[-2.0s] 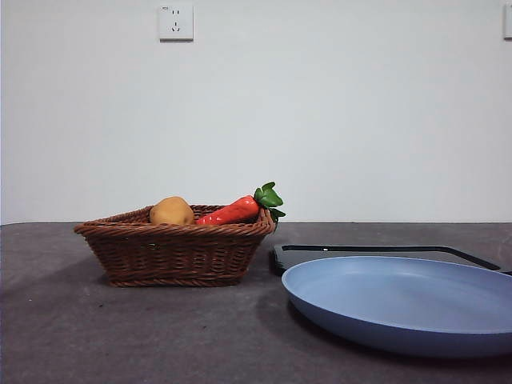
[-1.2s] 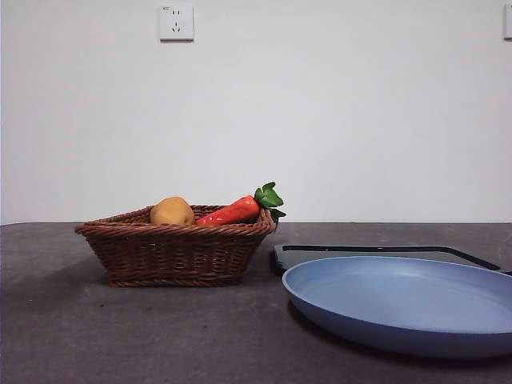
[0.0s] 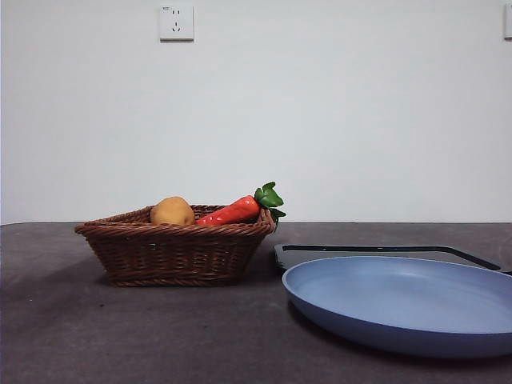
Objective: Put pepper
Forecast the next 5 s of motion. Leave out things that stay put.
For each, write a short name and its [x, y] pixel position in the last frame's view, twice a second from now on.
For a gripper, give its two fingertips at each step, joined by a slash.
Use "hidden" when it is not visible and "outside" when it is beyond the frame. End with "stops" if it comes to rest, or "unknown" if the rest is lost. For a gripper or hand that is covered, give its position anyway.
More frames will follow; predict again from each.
blue plate: [416, 306] [416, 306] [416, 306] [415, 263] [435, 140] [450, 89] [453, 85] [453, 85] [447, 99] [368, 171] [329, 183]
green pepper: hidden hidden hidden hidden hidden hidden hidden hidden [182, 162] [261, 101] [304, 149]
left gripper: outside outside outside [6, 48]/[35, 3] [106, 106]/[141, 88] [157, 205]/[193, 202] [161, 251]/[192, 250] [165, 259]/[184, 259] [164, 182]/[184, 185] [240, 106]/[267, 109] [275, 154]/[305, 157]
right gripper: outside [476, 254]/[483, 247] [493, 289]/[499, 286] [503, 245]/[508, 246] outside outside outside outside outside [433, 188]/[442, 190] [418, 180]/[427, 184]

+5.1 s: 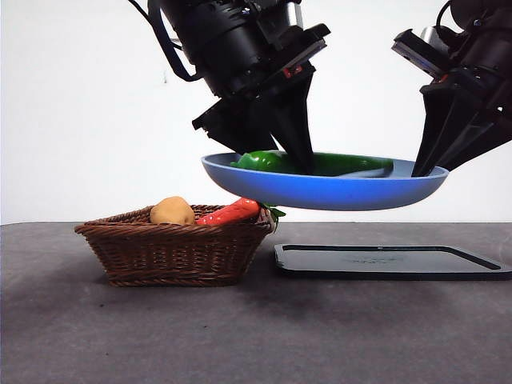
blue plate: [325, 182] [329, 178] [376, 173] [382, 235] [385, 249] stops
green pepper: [310, 166] [305, 162] [365, 164] [376, 229] [380, 242] stops
left gripper: [279, 171]/[310, 174] [278, 134]/[310, 118] outside outside outside outside outside outside outside outside outside
right gripper: [414, 178]/[423, 182] [419, 174]/[429, 179] [453, 177]/[461, 181] [450, 242]/[457, 246] [443, 245]/[474, 258] [470, 86]/[502, 104] outside outside outside outside outside

